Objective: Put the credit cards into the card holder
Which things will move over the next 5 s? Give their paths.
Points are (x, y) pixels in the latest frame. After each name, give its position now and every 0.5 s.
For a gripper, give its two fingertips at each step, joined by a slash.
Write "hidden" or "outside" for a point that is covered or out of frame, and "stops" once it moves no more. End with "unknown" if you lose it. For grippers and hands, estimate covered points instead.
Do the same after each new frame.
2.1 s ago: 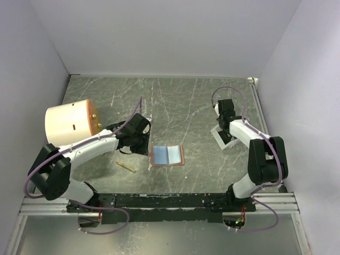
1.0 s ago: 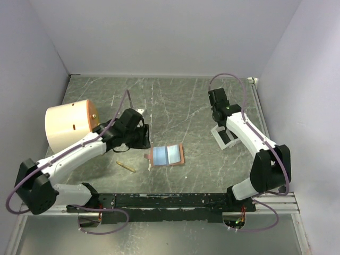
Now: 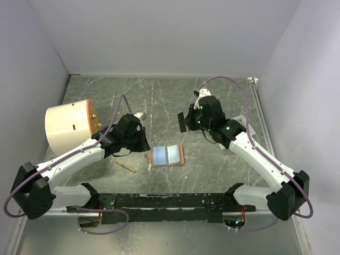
black credit card: (182, 122) (173, 142) (170, 150) (169, 152) (167, 150) (164, 148) (163, 147) (163, 151) (165, 149) (171, 145) (171, 147)
robot's left gripper: (150, 148)/(150, 148) (149, 153)/(149, 153) (148, 155)/(148, 155) (145, 157)/(145, 157) (144, 158)/(146, 158) (150, 144)/(156, 142) (158, 145)/(159, 144) (159, 148)/(159, 148) (154, 153)/(156, 152) (149, 155)/(149, 155) (148, 157)/(148, 157)
robot's right gripper: (185, 121)/(185, 121) (177, 140)/(177, 140) (174, 147)/(174, 147) (173, 149)/(173, 149) (172, 150)/(173, 150) (172, 140)/(173, 140) (167, 145)/(167, 146) (165, 147)/(166, 149) (169, 146)/(169, 146) (176, 143)/(176, 143) (174, 144)/(174, 144)

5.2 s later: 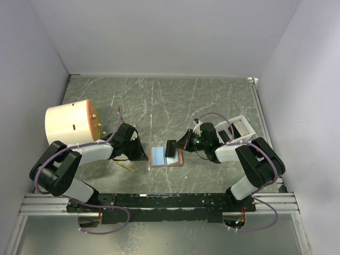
black credit card: (171, 148) (170, 151) (169, 153) (168, 156) (166, 156) (165, 156) (164, 156) (163, 156) (162, 156) stops
robot's right gripper: (174, 145)/(174, 145) (173, 148)/(174, 148) (172, 151)/(172, 151) (170, 153)/(171, 153) (169, 152)/(169, 152) (166, 152)/(166, 152) (164, 148)/(171, 150) (162, 153)/(168, 154) (160, 154)/(165, 155) (163, 153)/(168, 154) (162, 155)/(164, 155)

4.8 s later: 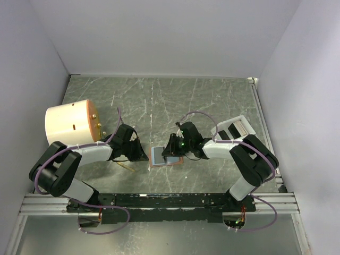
robot's left gripper: (148, 159)/(148, 159) (148, 159)/(148, 159) (147, 150)/(150, 149) (146, 151)/(152, 149) (150, 153)/(157, 150) (150, 154)/(158, 151) (151, 154)/(158, 151) (152, 154)/(159, 151) (153, 153)/(159, 150) stops

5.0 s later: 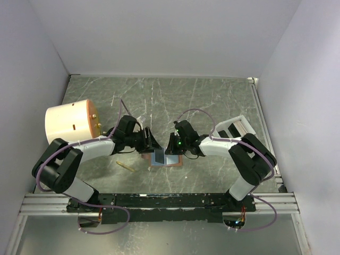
black credit card: (159, 156) (161, 155) (163, 155) (167, 155) (171, 156) stops
robot's left gripper: (155, 151)/(161, 148) (157, 150)/(163, 147) (160, 149)/(166, 146) (165, 149)/(172, 147) (166, 149)/(172, 147) (157, 146)/(167, 145) (147, 142)/(157, 144) (144, 144)/(155, 147) (143, 144)/(154, 146) stops
robot's right gripper: (165, 153)/(167, 153) (166, 153)/(167, 153) (169, 150)/(172, 150) (187, 140)/(191, 140) (205, 125)/(210, 126) (225, 122)/(233, 121) (230, 130)/(241, 126) (234, 131)/(243, 127) (236, 129)/(243, 126) (237, 129)/(241, 127) (238, 128)/(239, 128)

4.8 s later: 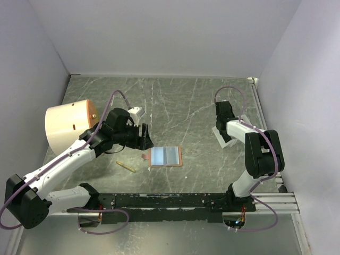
black credit card: hidden hidden hidden (214, 105) (198, 116) (176, 139) (168, 151) (168, 153) stops
robot's left gripper: (142, 142)/(153, 145) (142, 142)/(153, 145) (142, 142)/(153, 145) (143, 144)/(151, 145) (150, 151)/(150, 151) (150, 157)/(150, 157) (149, 160)/(149, 160) stops
robot's right gripper: (238, 128)/(239, 128) (236, 128)/(237, 127) (237, 120)/(238, 119) (226, 105)/(227, 105) (202, 115)/(203, 115) (178, 139)/(179, 139) (171, 148)/(172, 148) (172, 151)/(172, 152) (173, 153)/(174, 153) stops

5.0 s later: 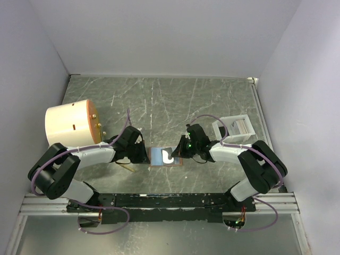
black credit card: (167, 156) (167, 155) (165, 155) (162, 155) (161, 156) (159, 156) (157, 156) stops
robot's left gripper: (150, 162)/(150, 162) (151, 163)/(151, 163) (151, 163)/(151, 163) (151, 163)/(151, 163) (151, 162)/(151, 162) (150, 161)/(150, 161) (150, 160)/(150, 160) (150, 159)/(150, 159) (149, 159)/(149, 159) (147, 155)/(153, 154) (141, 143)/(155, 143)
robot's right gripper: (172, 155)/(173, 155) (172, 152)/(173, 152) (171, 153)/(172, 153) (165, 153)/(169, 154) (163, 154)/(167, 155) (161, 156)/(163, 156) (162, 153)/(166, 153) (161, 155)/(164, 155) (161, 155)/(161, 155) (162, 148)/(166, 147) (191, 121)/(200, 119)

